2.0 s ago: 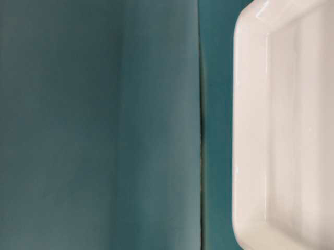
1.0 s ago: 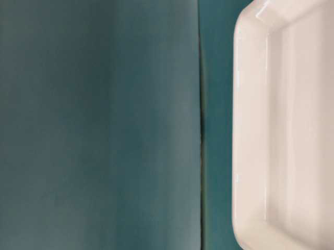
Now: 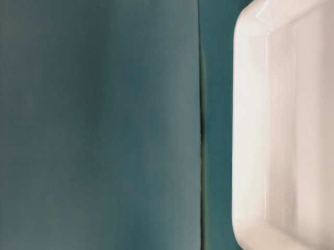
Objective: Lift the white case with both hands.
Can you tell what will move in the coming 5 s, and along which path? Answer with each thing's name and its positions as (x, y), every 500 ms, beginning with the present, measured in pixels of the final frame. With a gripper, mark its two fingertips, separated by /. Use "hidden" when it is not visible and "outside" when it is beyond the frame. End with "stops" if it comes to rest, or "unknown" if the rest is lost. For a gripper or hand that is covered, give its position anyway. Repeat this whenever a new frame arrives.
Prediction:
white case: (297, 128) (297, 128) (297, 128) (297, 128) (297, 128) (297, 128) (297, 128) (283, 123) (249, 119) (194, 110) (147, 97)
left gripper: outside outside outside (242, 246)/(247, 249) (247, 247)/(251, 249) outside outside (256, 245)/(261, 249) (217, 246)/(221, 249) (159, 242)/(164, 248) (130, 236)/(135, 243)
right gripper: outside outside outside (249, 8)/(255, 5) (249, 8)/(256, 5) (270, 3)/(275, 1) (278, 4)/(285, 2) outside outside outside outside

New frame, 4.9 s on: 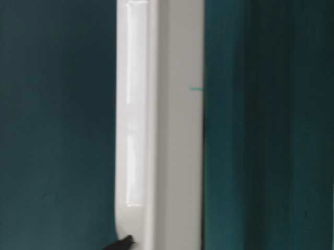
white case: (160, 99) (75, 86) (3, 78) hidden hidden hidden (18, 99) (79, 102) (179, 108) (246, 114) (279, 118)
left gripper: (130, 236)/(135, 243) outside outside outside outside outside outside outside (198, 242)/(204, 248) (227, 246)/(231, 249) (264, 249)/(164, 249)

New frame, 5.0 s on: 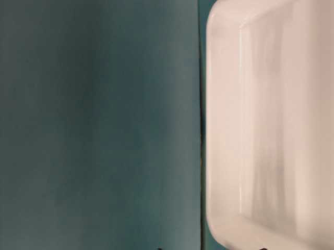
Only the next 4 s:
white case: (279, 118) (287, 119) (294, 123) (297, 125) stops
left gripper: (264, 249)/(160, 249) (272, 249)/(168, 247) outside outside outside outside outside outside outside

